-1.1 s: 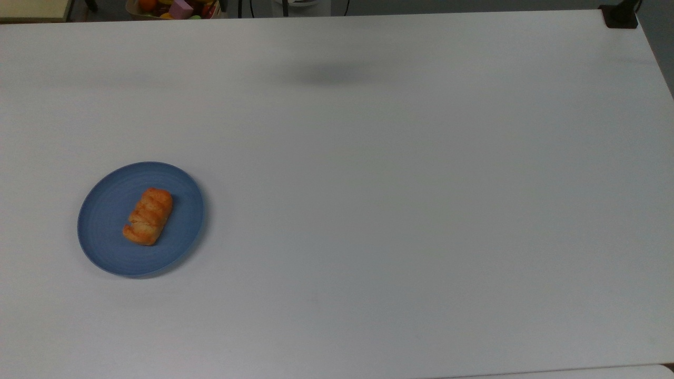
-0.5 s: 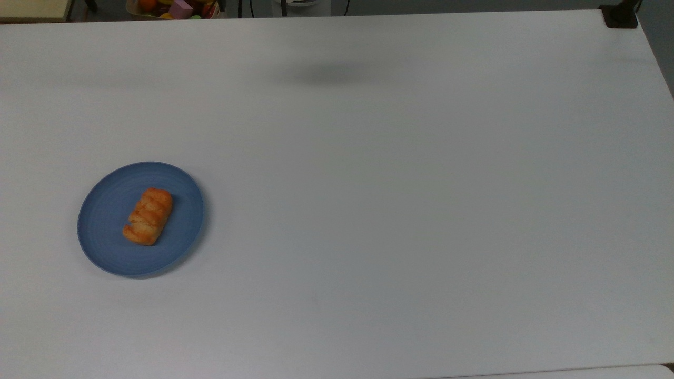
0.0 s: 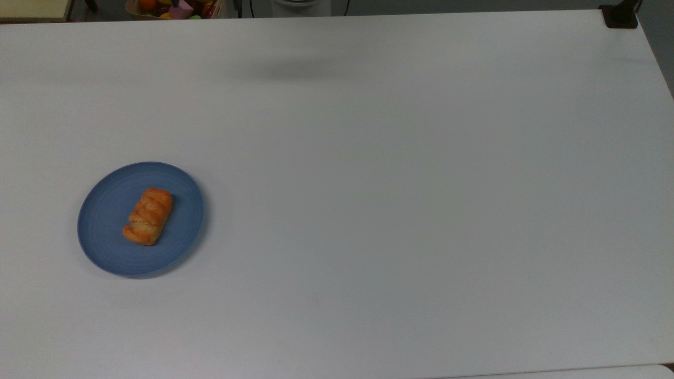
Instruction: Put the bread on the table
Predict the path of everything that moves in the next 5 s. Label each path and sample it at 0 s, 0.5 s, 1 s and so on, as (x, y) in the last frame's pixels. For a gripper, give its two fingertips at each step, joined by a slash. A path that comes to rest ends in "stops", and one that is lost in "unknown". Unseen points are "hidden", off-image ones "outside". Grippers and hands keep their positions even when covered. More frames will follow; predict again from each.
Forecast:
golden bread pastry: (148, 217) (148, 217) (148, 217) (148, 217) (148, 217) (148, 217) (148, 218) (142, 213) (162, 191) (235, 158) (323, 132)
gripper: (177, 5)/(233, 8) (116, 40)/(171, 49) (85, 119)/(135, 136) (96, 170)/(141, 189) (125, 203)/(166, 221) (129, 210)/(167, 228) (137, 217)/(160, 228) (134, 219)/(150, 227) (129, 190)/(148, 197) (218, 162)/(239, 166) (314, 137)/(335, 138)

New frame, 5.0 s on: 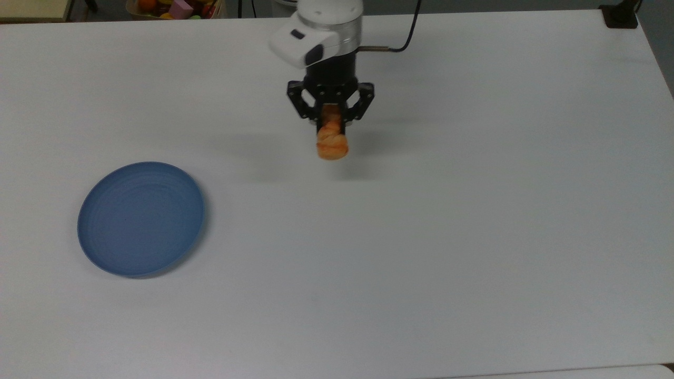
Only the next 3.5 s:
golden bread pastry: (332, 130) (385, 93) (399, 76) (397, 69) stops
gripper: (320, 134)/(341, 135) (384, 95)/(402, 93) (391, 80)/(408, 80) (391, 69)/(410, 71) (385, 62)/(418, 66) (391, 52)/(434, 57) (323, 41)/(375, 43) (235, 6)/(293, 7)

